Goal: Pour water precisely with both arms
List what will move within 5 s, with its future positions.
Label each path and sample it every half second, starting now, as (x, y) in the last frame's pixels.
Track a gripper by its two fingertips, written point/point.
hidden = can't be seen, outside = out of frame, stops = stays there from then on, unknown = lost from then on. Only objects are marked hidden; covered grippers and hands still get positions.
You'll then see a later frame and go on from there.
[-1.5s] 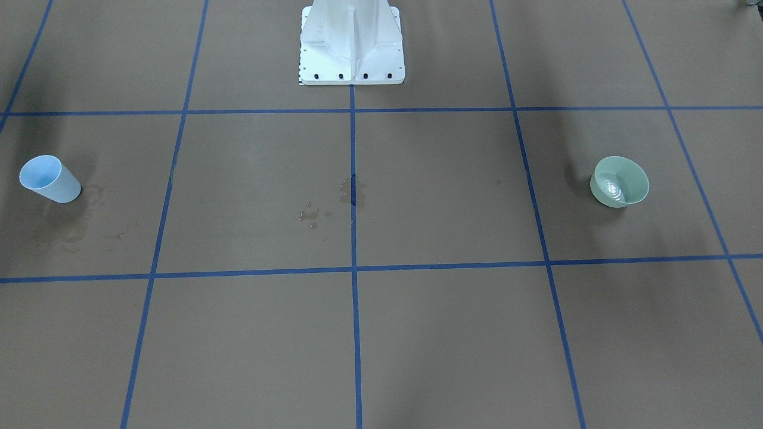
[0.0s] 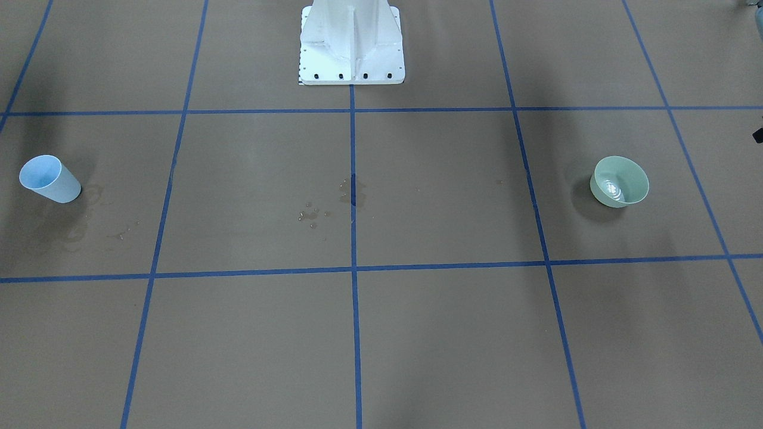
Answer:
pale green bowl: (620, 182) (620, 182) (620, 182) (620, 182) (620, 182) (609, 185) (561, 194) (480, 194) (406, 189) (378, 192) (355, 194)
robot's left gripper: outside/(755, 140) (760, 151)/(721, 148) (697, 182)/(658, 178) (675, 192)/(638, 188) (661, 192)/(627, 187) (646, 191)/(629, 189) (604, 197)/(603, 197) (498, 193)/(497, 193) (409, 188)/(407, 188) (385, 192)/(384, 192) (380, 190)/(378, 190)

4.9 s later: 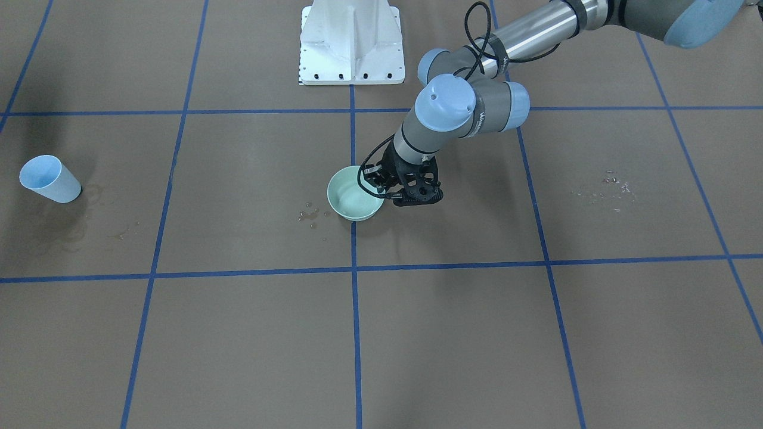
robot's left gripper: (381, 190)/(380, 190) (389, 181)/(363, 182) (416, 163)/(378, 162) (421, 162)/(382, 162) (423, 164)/(385, 163) (425, 164)/(386, 164) (428, 164)/(389, 164) stops
robot's right gripper: outside outside outside (16, 151)/outside (33, 139)/outside (41, 139)/outside (59, 147)/(17, 166) (69, 154)/(27, 173) (75, 167)/(33, 185) (74, 173)/(30, 190) (75, 174)/(35, 190)

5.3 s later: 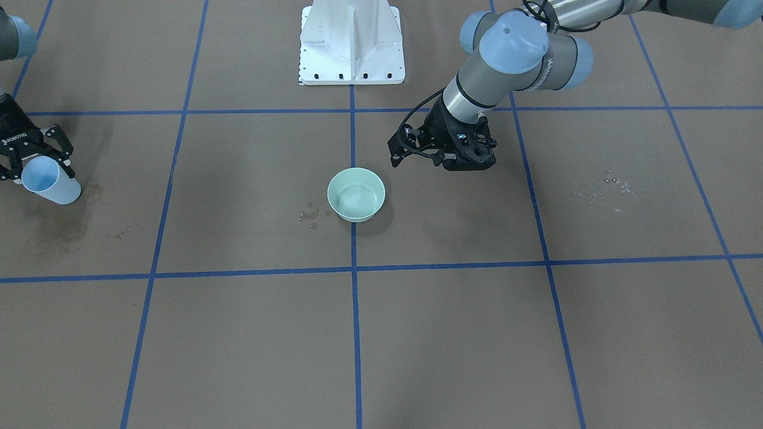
light blue cup: (51, 180) (67, 186) (103, 191) (183, 197) (244, 189) (287, 182) (313, 184) (322, 187) (329, 189) (325, 185) (322, 180)
robot's left gripper: (432, 164)/(394, 164) (433, 165)/(395, 165) (445, 165)/(407, 165) (476, 167)/(439, 169) (522, 176)/(486, 179) (559, 182)/(523, 184) (564, 182)/(528, 184) (566, 183)/(530, 186) stops
robot's right gripper: (72, 177)/(36, 191) (77, 182)/(44, 195) (114, 189)/(82, 203) (193, 199)/(160, 214) (282, 178)/(252, 192) (304, 169)/(278, 184) (323, 178)/(307, 195) (329, 181)/(322, 199) (326, 181)/(331, 199) (319, 177)/(331, 194) (315, 173)/(330, 191)

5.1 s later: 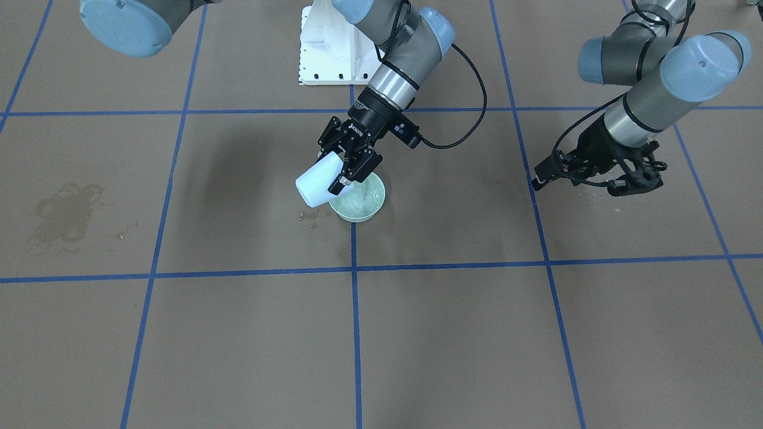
light blue cup: (322, 180) (321, 181) (310, 181) (275, 182) (200, 180) (120, 177) (91, 185) (72, 192) (76, 193) (83, 191) (93, 187)
robot's right gripper: (314, 173)/(330, 191) (307, 173)/(324, 191) (316, 177)/(330, 193) (285, 177)/(274, 190) (211, 170)/(178, 181) (144, 177)/(105, 187) (109, 183)/(70, 191) (85, 193)/(49, 197) (90, 196)/(56, 197) (109, 193)/(77, 193) (115, 190)/(75, 189)

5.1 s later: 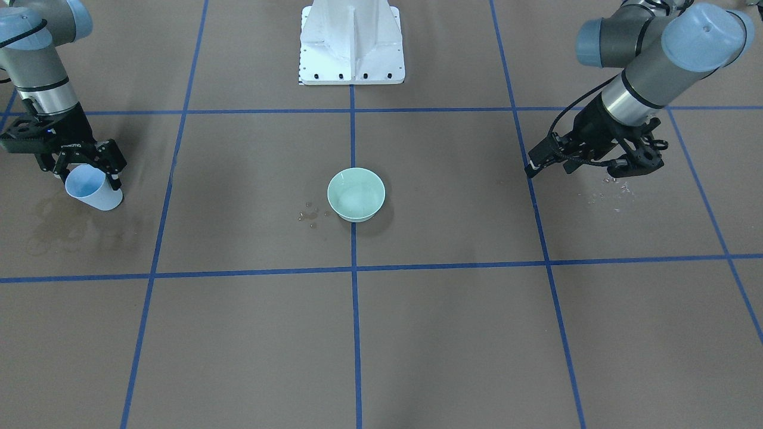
pale green bowl: (356, 195) (356, 195) (356, 195) (356, 195) (356, 195) (362, 194) (370, 192) (378, 190) (472, 182) (567, 174) (621, 170)
robot's left gripper: (563, 171)/(528, 175) (560, 172)/(525, 176) (525, 177)/(489, 182) (447, 185)/(408, 192) (409, 191)/(372, 197) (400, 190)/(370, 195) (382, 193)/(380, 193) (407, 185)/(406, 185) (522, 171)/(521, 171) (630, 171)/(629, 171) (646, 175)/(645, 175)
robot's right gripper: (116, 189)/(74, 188) (110, 175)/(67, 176) (81, 168)/(35, 170) (31, 162)/outside outside outside outside outside outside outside outside

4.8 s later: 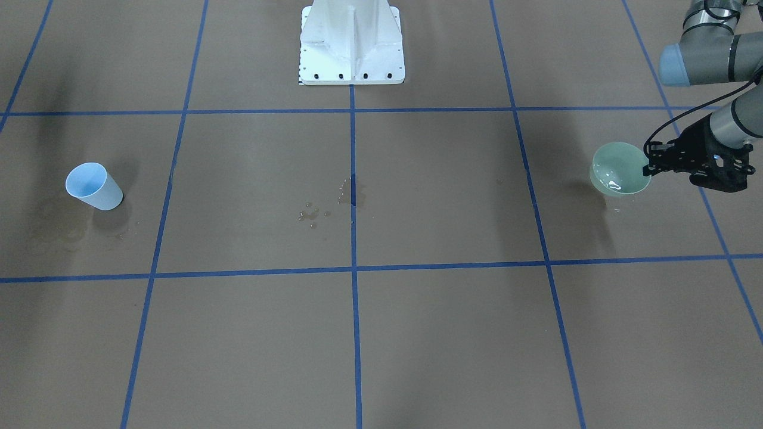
robot's left gripper: (643, 173)/(643, 173) (648, 176)/(647, 176) (653, 174)/(650, 174) (695, 171)/(664, 166) outside/(734, 148) outside outside stops

